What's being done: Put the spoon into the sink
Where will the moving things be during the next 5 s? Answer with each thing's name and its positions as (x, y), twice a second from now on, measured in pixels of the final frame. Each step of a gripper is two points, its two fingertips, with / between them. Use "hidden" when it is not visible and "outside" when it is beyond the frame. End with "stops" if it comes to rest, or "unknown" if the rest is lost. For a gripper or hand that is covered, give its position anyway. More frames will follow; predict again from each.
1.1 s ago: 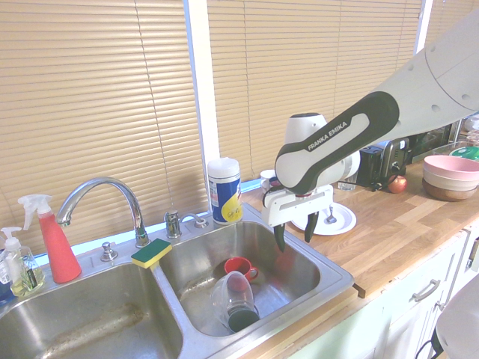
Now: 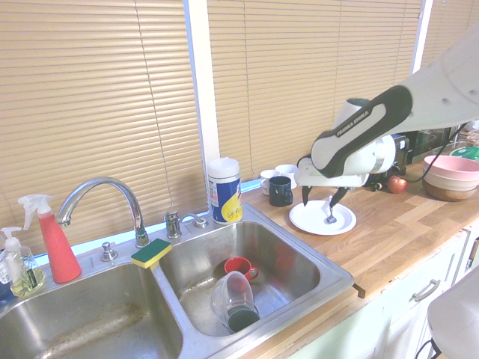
metal spoon: (331, 211) (331, 211) (331, 211) (331, 211) (331, 211) (330, 211) (331, 203) (313, 203) (291, 219) (277, 243) (263, 266)
robot gripper: (305, 206)/(331, 207) (317, 208)/(341, 212) (318, 206)/(341, 210) (319, 204)/(339, 208) (323, 207)/(337, 211) (328, 210)/(333, 212) (329, 203)/(332, 204) (311, 200)/(314, 201) (288, 214)/(291, 215) (272, 238)/(275, 237) (257, 260)/(260, 258)

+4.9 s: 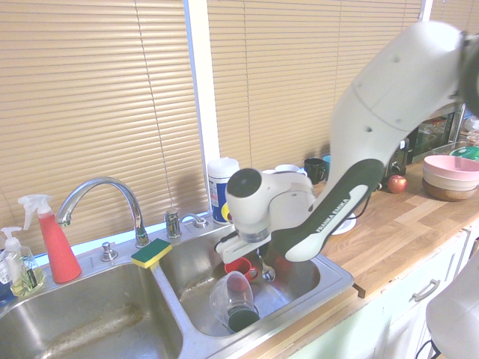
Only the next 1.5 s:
metal spoon: (264, 264) (255, 274) (247, 280) (244, 285)
robot gripper: (258, 258)/(261, 257) (250, 270)/(253, 269) (242, 279)/(245, 278) (239, 284)/(242, 283)

